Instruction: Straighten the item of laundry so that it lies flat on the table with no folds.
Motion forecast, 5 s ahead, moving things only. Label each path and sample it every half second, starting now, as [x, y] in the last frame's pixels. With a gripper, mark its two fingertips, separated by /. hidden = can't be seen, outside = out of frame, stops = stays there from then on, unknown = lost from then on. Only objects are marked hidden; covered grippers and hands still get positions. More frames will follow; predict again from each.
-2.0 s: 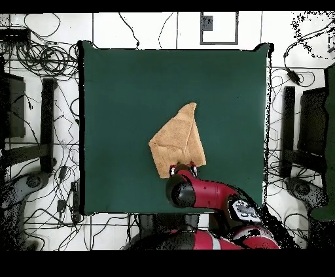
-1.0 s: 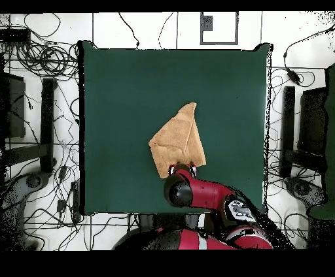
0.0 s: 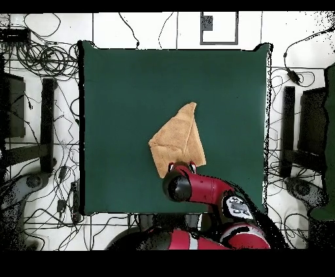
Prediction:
gripper: [179, 163]/[189, 163] [179, 163]/[189, 163] [179, 163]/[188, 162] [178, 162]/[188, 162] [171, 158]/[181, 157] [165, 146]/[175, 145] [162, 142]/[172, 141] [160, 142]/[169, 142] [158, 144]/[168, 143] [157, 143]/[166, 142] [157, 142]/[167, 140]

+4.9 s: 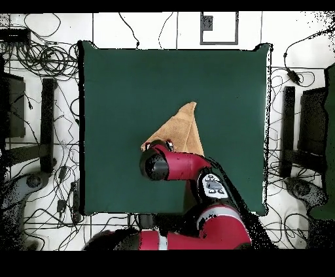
gripper: [157, 142]/[167, 141] [157, 141]/[167, 139] [157, 141]/[166, 139] [157, 142]/[166, 139] [157, 142]/[166, 139] [157, 142]/[166, 139] [159, 140]/[159, 140] [159, 140]/[159, 140] [159, 142]/[159, 142] [161, 142]/[161, 142] [156, 146]/[156, 146]

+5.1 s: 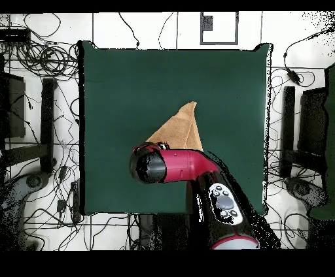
tan towel: [176, 145] [174, 145] [167, 148] [161, 150] stops
gripper: [156, 146]/[156, 146] [142, 150]/[142, 150] [132, 155]/[132, 155] [124, 159]/[124, 159] [123, 163]/[123, 163] [123, 159]/[123, 159] [129, 160]/[129, 160] [132, 163]/[132, 163] stops

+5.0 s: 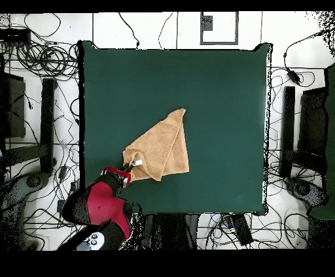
tan towel: [159, 152] [159, 152] [159, 152] [159, 153] [158, 154] [158, 154] [155, 153] [152, 153] [150, 154] stops
gripper: [132, 164]/[132, 164] [131, 164]/[131, 164] [131, 166]/[131, 166] [131, 172]/[131, 172] [131, 177]/[131, 177] [127, 172]/[127, 172] [120, 160]/[120, 160] [114, 157]/[114, 157] [110, 151]/[110, 151] [105, 146]/[111, 153] [105, 146]/[110, 153]

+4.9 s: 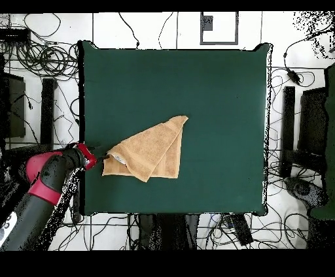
gripper: [105, 146]/[110, 153] [99, 144]/[105, 152] [81, 141]/[88, 150] [70, 140]/[79, 151] [84, 135]/[92, 147] [98, 142]/[105, 154] [114, 140]/[120, 151] [121, 144]/[129, 152] [125, 152]/[135, 159] [123, 158]/[133, 163] [137, 169]/[146, 174]

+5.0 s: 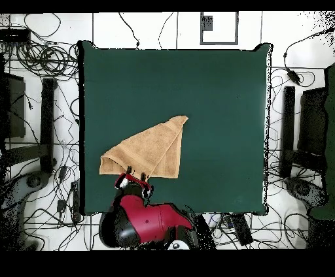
gripper: [135, 168]/[145, 173] [154, 176]/[163, 181] [158, 173]/[167, 179] [159, 175]/[168, 182] [167, 172]/[176, 179] [158, 171]/[167, 176] [151, 172]/[160, 177] [154, 173]/[162, 179] [157, 175]/[165, 180] [158, 179]/[166, 184] [159, 193]/[166, 199]

